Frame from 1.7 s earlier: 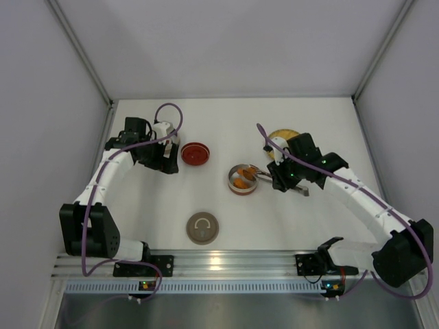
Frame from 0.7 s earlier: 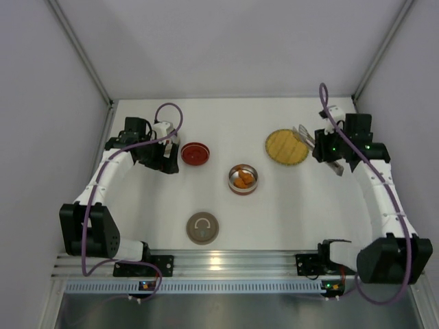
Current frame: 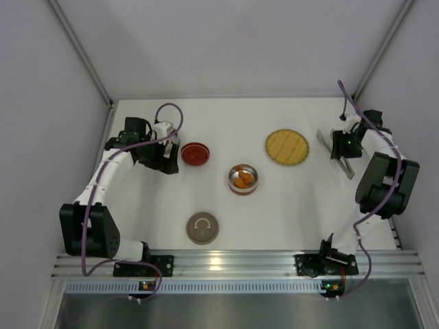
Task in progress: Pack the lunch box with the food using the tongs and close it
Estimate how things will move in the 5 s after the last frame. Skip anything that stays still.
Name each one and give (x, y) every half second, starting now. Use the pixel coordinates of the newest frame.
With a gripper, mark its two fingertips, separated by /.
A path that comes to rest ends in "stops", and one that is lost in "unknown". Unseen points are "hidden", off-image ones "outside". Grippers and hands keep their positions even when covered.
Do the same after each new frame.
metal tongs: (338, 151) (335, 160) (333, 167) stops
robot's left gripper: (159, 164)/(178, 170) (159, 167)/(177, 178) (167, 189)/(178, 204) (188, 208)/(192, 220) (194, 213)/(192, 230) (191, 223)/(185, 240) (193, 224)/(188, 239) (197, 214)/(193, 232) (199, 220)/(194, 237) (201, 216)/(198, 233) (203, 216)/(201, 233)
robot's right gripper: (332, 158)/(343, 158) (325, 174)/(345, 171) (325, 158)/(346, 151) (303, 177)/(318, 168) (258, 199)/(264, 192) (218, 208)/(223, 202) (212, 219)/(217, 215) (210, 215)/(213, 213) stops

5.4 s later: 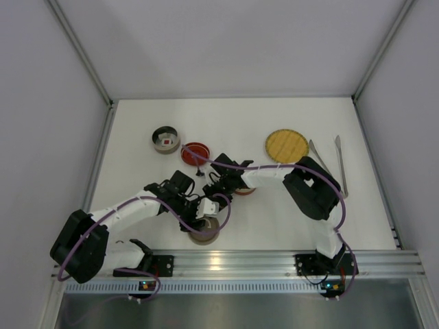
brown round lid: (204, 228) (201, 226) (201, 225) (201, 226) (201, 227) (201, 225) (200, 224) (200, 224) (200, 224) (198, 223) (188, 199)
robot's left gripper: (203, 218)/(201, 232) (204, 226)/(202, 236) (204, 213)/(203, 230) (205, 216)/(203, 231) (206, 217)/(206, 226) (203, 223)/(201, 232) (200, 213)/(199, 231) (199, 213)/(200, 228) (200, 218)/(200, 225) (198, 223)/(198, 224) (195, 206)/(195, 206)
robot's right gripper: (210, 216)/(211, 215) (209, 214)/(210, 213) (209, 214)/(210, 213) (209, 214)/(211, 213) (209, 215)/(210, 214) (208, 213)/(210, 212) (208, 213)/(210, 212) (208, 213)/(210, 212) (208, 213)/(210, 212) (205, 208)/(216, 200) (227, 158)/(243, 150)

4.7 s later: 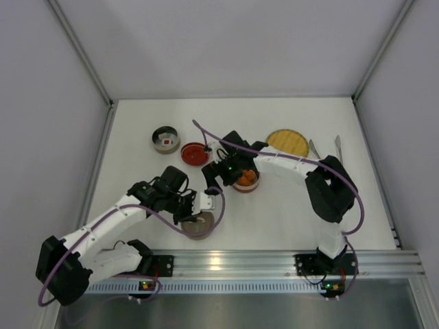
brown round lid: (198, 223) (181, 178) (157, 127) (163, 138) (165, 135) (165, 136) (166, 136) (165, 147) (167, 174) (182, 199) (191, 214)
brown steel-lined container: (166, 140) (166, 140) (166, 140) (166, 140) (166, 140) (165, 139) (167, 139) (167, 150) (168, 177) (182, 202) (191, 216)
robot's left gripper: (197, 220)/(197, 220) (179, 173)/(180, 173) (155, 122)/(155, 122) (161, 138)/(161, 138) (161, 134)/(162, 133) (162, 135)/(162, 134) (163, 135)/(164, 135) (163, 145)/(164, 145) (156, 173)/(156, 173) (185, 203)/(185, 203) (188, 214)/(188, 214)
robot's right gripper: (209, 195)/(223, 184) (255, 138)/(274, 132) (270, 144)/(290, 140) (271, 148)/(290, 145) (271, 150)/(290, 146) (271, 151)/(290, 148) stops

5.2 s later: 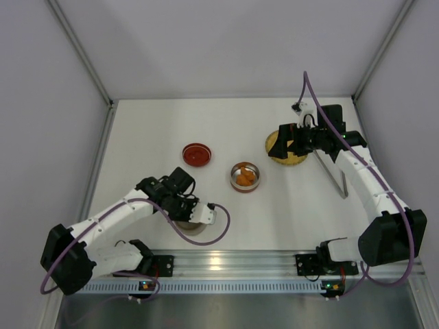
red round lid: (197, 154) (197, 154) (197, 154) (197, 154) (197, 154) (197, 154) (197, 154) (196, 155) (195, 155) (190, 140) (191, 118)
robot's left gripper: (188, 218)/(187, 221) (188, 216)/(187, 222) (189, 207)/(188, 214) (193, 180)/(194, 201) (184, 152)/(189, 173) (194, 154)/(193, 174) (195, 153)/(192, 170) (194, 159)/(192, 168) (192, 163)/(191, 166) (189, 152)/(189, 156) (186, 123)/(188, 128)
robot's right gripper: (269, 153)/(287, 149) (269, 154)/(286, 149) (268, 154)/(285, 150) (268, 154)/(285, 150) (268, 155)/(284, 150) (267, 158)/(283, 154) (266, 160)/(282, 157) (266, 161)/(282, 158) (266, 161)/(282, 158) (265, 162)/(281, 160) (251, 142)/(265, 134)

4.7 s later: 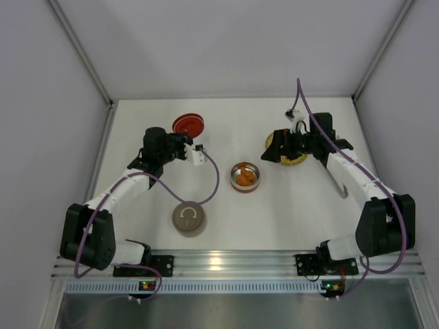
red round lid: (188, 126) (193, 111) (198, 104) (202, 108) (207, 109) (210, 111) (213, 115) (215, 122) (232, 126) (255, 156) (251, 156)
robot's left gripper: (187, 133)/(187, 138) (187, 113)/(189, 118) (197, 114)/(200, 119) (199, 117)/(203, 122) (203, 118)/(207, 124) (206, 121)/(210, 126) (208, 125)/(212, 130) (198, 115)/(217, 138) (141, 107)/(169, 117) (140, 144)/(164, 148) (145, 155)/(166, 157)
robot's right gripper: (261, 157)/(276, 153) (236, 137)/(248, 125) (223, 132)/(230, 122) (218, 133)/(223, 123) (214, 132)/(219, 122) (212, 125)/(216, 116) (212, 123)/(214, 120) (214, 128)/(215, 127) (239, 127)/(240, 126) (265, 160)/(265, 159) (254, 156)/(254, 155)

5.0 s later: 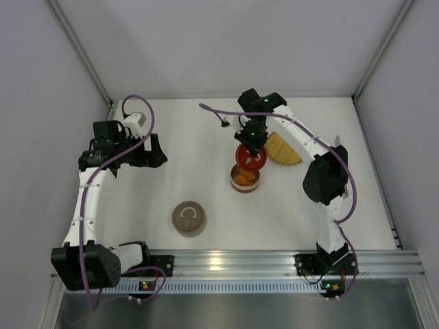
red round lid: (251, 156) (244, 169) (253, 172) (258, 174) (258, 174) (257, 176) (256, 177) (255, 176) (255, 179) (254, 188) (248, 187)
red steel-lined container: (245, 177) (245, 177) (254, 181) (254, 181) (254, 181) (254, 181) (254, 181) (254, 180) (254, 182) (253, 191) (247, 191)
robot's left gripper: (145, 156)/(166, 158) (146, 164)/(167, 166) (147, 168)/(168, 169) (147, 167)/(168, 169) (147, 171)/(168, 174) stops
robot's right gripper: (253, 156)/(254, 155) (246, 166)/(246, 166) (252, 169)/(253, 169) (262, 173)/(262, 173) (257, 170)/(257, 170) (256, 172)/(256, 171) (257, 175)/(257, 174) (255, 174)/(255, 173) (256, 181)/(257, 177) (263, 195)/(264, 192) (253, 192)/(255, 188)

